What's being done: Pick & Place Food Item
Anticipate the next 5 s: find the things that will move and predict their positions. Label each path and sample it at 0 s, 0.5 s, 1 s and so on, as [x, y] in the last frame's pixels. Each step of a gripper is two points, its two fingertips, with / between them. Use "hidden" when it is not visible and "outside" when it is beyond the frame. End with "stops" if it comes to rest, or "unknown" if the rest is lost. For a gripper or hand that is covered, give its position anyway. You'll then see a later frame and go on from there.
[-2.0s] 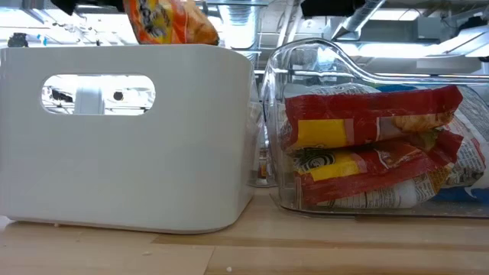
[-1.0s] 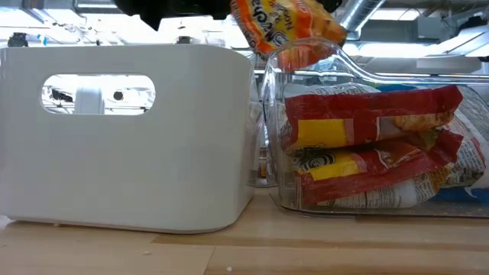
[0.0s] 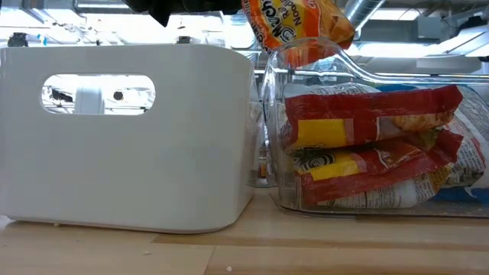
orange ramen packet: [296, 22] [296, 23] [297, 23] [296, 26] [298, 25] [330, 24] [386, 23] [424, 42] [443, 83] [455, 104] [461, 109]
robot's right gripper: outside outside outside outside outside outside outside outside [456, 19]/[456, 19] outside outside

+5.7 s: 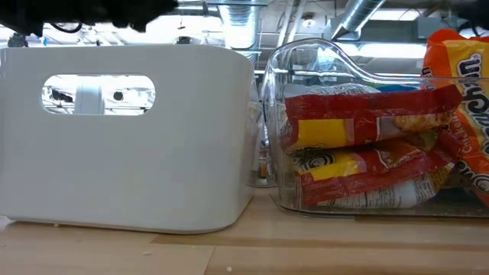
robot's left gripper: outside [178, 40]/[178, 40] [172, 58]/[173, 59] [172, 62]/[173, 62] [172, 61]/[173, 62] [173, 58]/[174, 58] stops
robot's right gripper: outside/[465, 9] [401, 8]/[402, 25] [385, 77]/[392, 90] [386, 131]/[398, 137] [360, 153]/[372, 158] [332, 168]/[343, 177] [325, 155]/[334, 164] [316, 160]/[325, 170] [316, 168]/[318, 170] [314, 158]/[314, 158] [319, 125]/[319, 125]

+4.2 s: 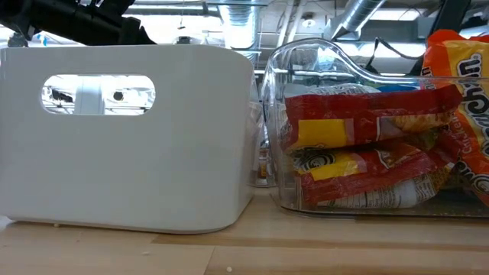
green ramen packet: hidden hidden hidden [320, 87] [331, 63] [339, 25] [341, 4] hidden hidden [390, 5] [364, 25]
robot's right gripper: [316, 168]/[317, 169] [317, 148]/[317, 148] [319, 111]/[319, 111] [320, 77]/[320, 77] [331, 35]/[331, 35] outside outside outside outside outside outside

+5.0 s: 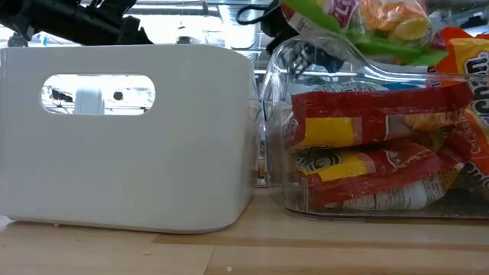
green ramen packet: [364, 25] [367, 45] [342, 61] [342, 61] [342, 61] [342, 61] [342, 61] [342, 61] [346, 61] [352, 60] [352, 60]
white plastic bin: [126, 137] [126, 137] [126, 137] [126, 137] [126, 137] [126, 137] [126, 137] [138, 137] [154, 138] [165, 138] [165, 138]
clear plastic bin: [395, 133] [395, 133] [395, 133] [395, 133] [395, 133] [395, 133] [395, 133] [395, 133] [400, 133] [407, 133] [407, 133]
robot's left gripper: [173, 60]/[174, 60] [173, 60]/[174, 60] [172, 61]/[174, 61] [173, 61]/[174, 61] [175, 59]/[176, 59] [162, 85]/[162, 85] [20, 73]/[20, 73] [22, 153]/[22, 153] [69, 134]/[69, 134] [74, 140]/[74, 140] [113, 40]/[113, 40]
robot's right gripper: outside outside/[321, 2] outside outside outside [386, 4]/[379, 15] outside outside outside outside outside/[394, 7]

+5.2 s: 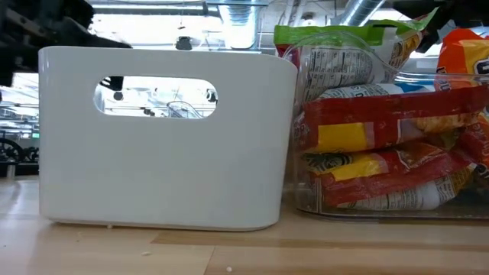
robot's left gripper: [129, 46]/[129, 46] [139, 68]/[139, 68] [126, 63]/[126, 63] [116, 53]/[116, 53] [117, 43]/[117, 43] [117, 41]/[117, 41] [117, 41]/[117, 41] [118, 42]/[118, 42] [120, 53]/[120, 53] [121, 63]/[121, 63] [121, 64]/[121, 64]
robot's right gripper: outside/[394, 4] outside/[394, 5] outside/[394, 9] outside/[395, 12] [391, 13]/[386, 24] [358, 9]/[354, 17] [392, 20]/[386, 28] [398, 35]/[392, 42] [394, 72]/[389, 77] [392, 81]/[387, 86] [390, 86]/[387, 92]

